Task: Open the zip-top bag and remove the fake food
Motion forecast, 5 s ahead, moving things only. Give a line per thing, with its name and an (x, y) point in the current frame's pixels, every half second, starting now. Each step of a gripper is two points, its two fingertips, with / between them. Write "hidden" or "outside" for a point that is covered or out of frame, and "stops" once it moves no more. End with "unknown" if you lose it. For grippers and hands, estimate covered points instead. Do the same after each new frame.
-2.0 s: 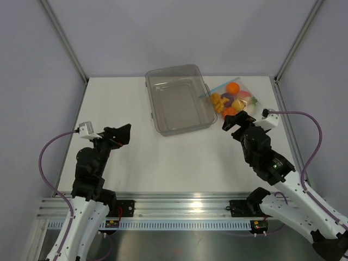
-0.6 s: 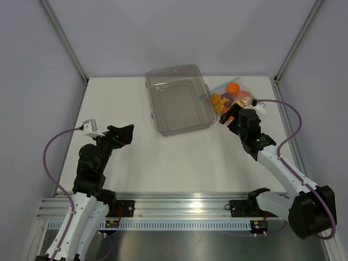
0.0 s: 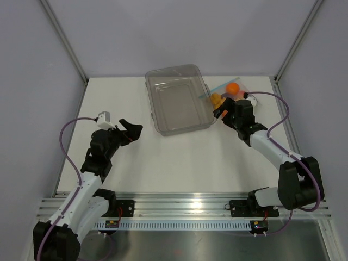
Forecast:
clear grey plastic bin: (180, 100) (180, 100) (180, 100) (180, 100) (180, 100) (177, 100) (159, 100) (140, 101) (135, 102) stops
robot's left gripper: (128, 131)/(141, 126) (139, 131)/(152, 125) (144, 129)/(157, 122) (145, 124)/(158, 118) (154, 124)/(159, 122) (154, 120)/(155, 120) (136, 121)/(136, 121) (121, 126)/(122, 124) (115, 135)/(124, 126) (112, 126)/(124, 117) (121, 122)/(135, 115)
robot's right gripper: (215, 112)/(228, 120) (215, 114)/(228, 122) (215, 115)/(228, 124) (213, 116)/(226, 125) (213, 116)/(226, 125) (213, 116)/(226, 125) (213, 116)/(226, 125) (213, 116)/(226, 125) (215, 116)/(227, 126) (224, 116)/(237, 127) (227, 116)/(238, 126)

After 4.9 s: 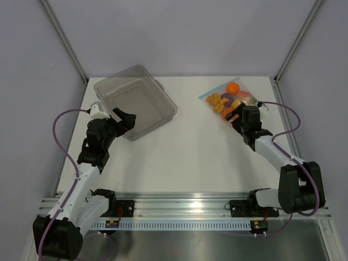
zip-top bag of fake food: (232, 100) (232, 99) (231, 99) (224, 104) (222, 114) (224, 119) stops
robot's left gripper: (121, 123)/(134, 115) (123, 122)/(137, 115) (124, 122)/(138, 115) (125, 122)/(139, 116) (126, 122)/(140, 116) (127, 123)/(141, 117) stops
robot's right gripper: (228, 115)/(239, 126) (226, 114)/(235, 123) (229, 117)/(230, 118) (221, 119)/(221, 119) (219, 124)/(219, 124) (227, 124)/(241, 134) (212, 129)/(228, 135) (201, 131)/(217, 136) (201, 133)/(213, 144) (208, 132)/(218, 145) (214, 129)/(224, 143)

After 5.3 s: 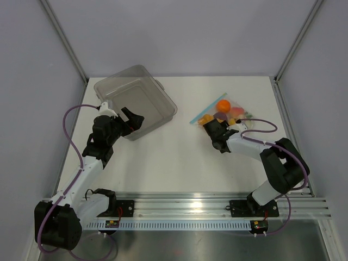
zip-top bag of fake food: (224, 118) (224, 117) (221, 118) (212, 123) (206, 130) (199, 135) (195, 137) (195, 138) (195, 138) (194, 137) (191, 135)
robot's left gripper: (129, 123)/(143, 117) (130, 124)/(143, 118) (130, 124)/(144, 118) (130, 124)/(144, 118) (143, 123)/(157, 119) (150, 125)/(162, 117) (162, 133)/(172, 124) (160, 130)/(172, 123) (157, 129)/(170, 122) stops
robot's right gripper: (215, 132)/(223, 143) (222, 137)/(223, 139) (217, 136)/(217, 136) (201, 132)/(201, 132) (205, 128)/(205, 128) (201, 134)/(201, 134) (198, 136)/(198, 136) (198, 134)/(212, 134) (207, 136)/(220, 143) (206, 147)/(218, 153) (209, 147)/(209, 147)

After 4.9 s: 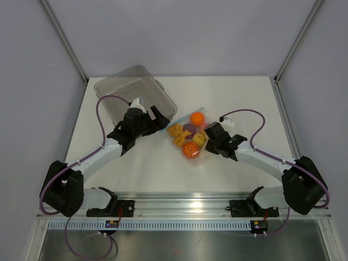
zip-top bag of fake food: (190, 135) (196, 137) (201, 138) (203, 136) (203, 136) (203, 136) (205, 136) (208, 136) stops
robot's left gripper: (155, 127)/(169, 121) (155, 126)/(169, 121) (160, 129)/(174, 126) (163, 129)/(177, 126) (171, 134)/(184, 130) (175, 133)/(190, 130) (179, 135)/(193, 133) (182, 147)/(195, 145) (194, 155)/(208, 157) (181, 135)/(197, 137) (173, 133)/(189, 135)
robot's right gripper: (209, 147)/(209, 147) (206, 144)/(206, 144) (220, 141)/(222, 141) (218, 139)/(234, 142) (223, 139)/(237, 146) (220, 140)/(233, 147) (221, 140)/(234, 147) (222, 130)/(234, 137) (220, 123)/(234, 130) (219, 120)/(232, 126) (208, 124)/(223, 128)

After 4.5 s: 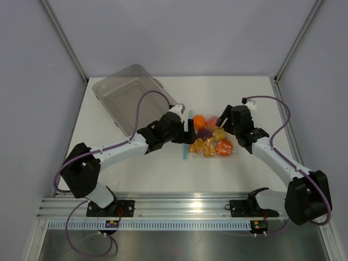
robot's left gripper: (180, 135)/(196, 137) (173, 133)/(188, 134) (181, 138)/(193, 138) (185, 140)/(194, 140) (190, 140)/(191, 140) (188, 137)/(188, 137) stops
robot's right gripper: (218, 120)/(231, 126) (208, 124)/(223, 128) (207, 122)/(223, 127) (207, 123)/(223, 127) (207, 125)/(222, 129) (203, 126)/(218, 129) (199, 129)/(213, 130) (194, 133)/(209, 131) (182, 145)/(198, 138) (177, 149)/(190, 142) (176, 148)/(186, 143)

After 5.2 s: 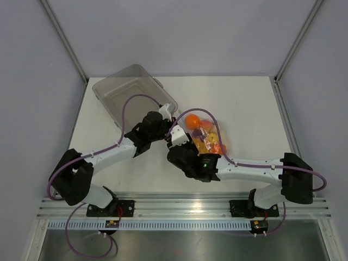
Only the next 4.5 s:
zip-top bag of fake food: (202, 136) (202, 140) (201, 143) (201, 144) (201, 145) (201, 146) (201, 146) (202, 145) (200, 142) (198, 138)
robot's left gripper: (187, 135)/(188, 135) (188, 135)/(188, 135) (187, 134)/(189, 134) (162, 125)/(173, 124) (147, 127)/(158, 122) (140, 127)/(152, 121) (135, 128)/(147, 122) (129, 128)/(140, 121) (130, 128)/(143, 120) (136, 124)/(148, 120)
robot's right gripper: (178, 146)/(187, 142) (182, 145)/(187, 142) (181, 146)/(186, 143) (174, 152)/(181, 148) (168, 150)/(175, 146) (167, 149)/(173, 146) (172, 150)/(177, 147) (180, 148)/(181, 148) (183, 146)/(183, 146) (187, 141)/(187, 141)

